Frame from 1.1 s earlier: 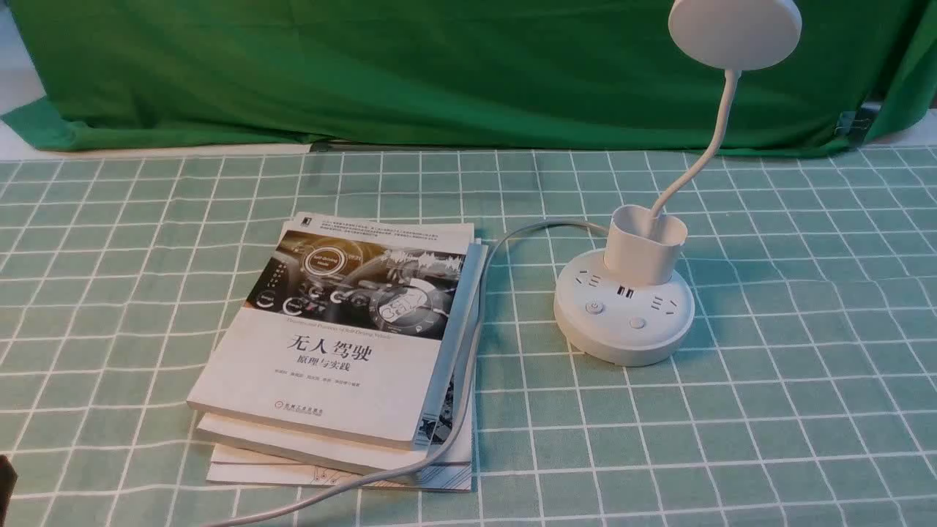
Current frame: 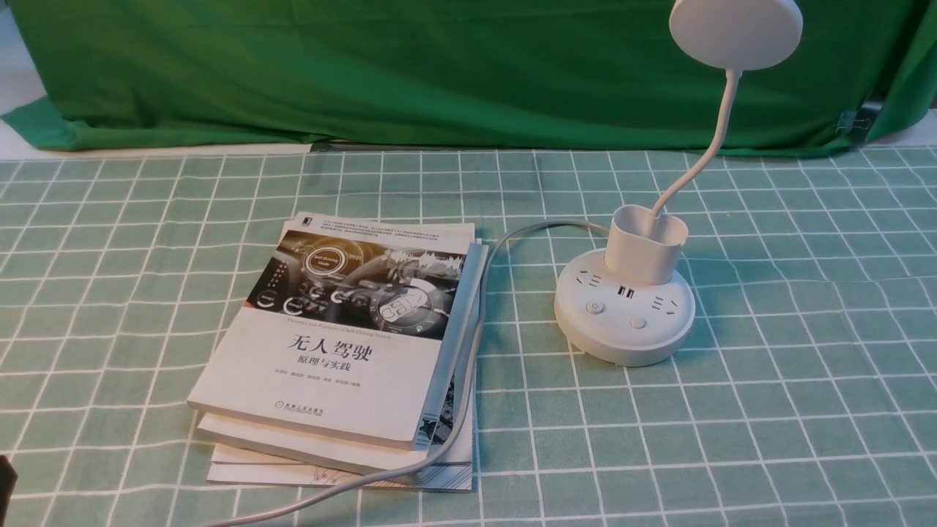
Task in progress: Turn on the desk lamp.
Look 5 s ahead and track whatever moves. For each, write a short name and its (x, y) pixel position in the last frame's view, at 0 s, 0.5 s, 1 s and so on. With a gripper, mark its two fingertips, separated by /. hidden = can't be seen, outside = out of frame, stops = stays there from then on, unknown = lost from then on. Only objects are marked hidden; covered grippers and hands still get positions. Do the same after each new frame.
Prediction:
robot's right gripper: outside outside outside outside (716, 282)/(718, 281) (651, 300)/(653, 299) (639, 305)/(641, 304) (634, 317)/(637, 316) (631, 323)/(633, 322) (658, 296)/(661, 295) (855, 261)/(863, 258)

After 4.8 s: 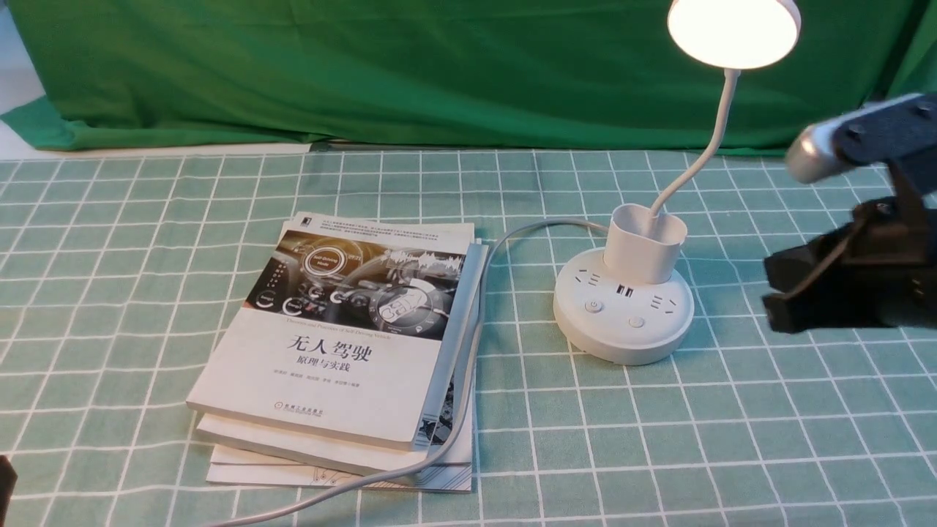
robot's right gripper: (769, 265)/(774, 263) outside outside outside outside outside outside outside stops

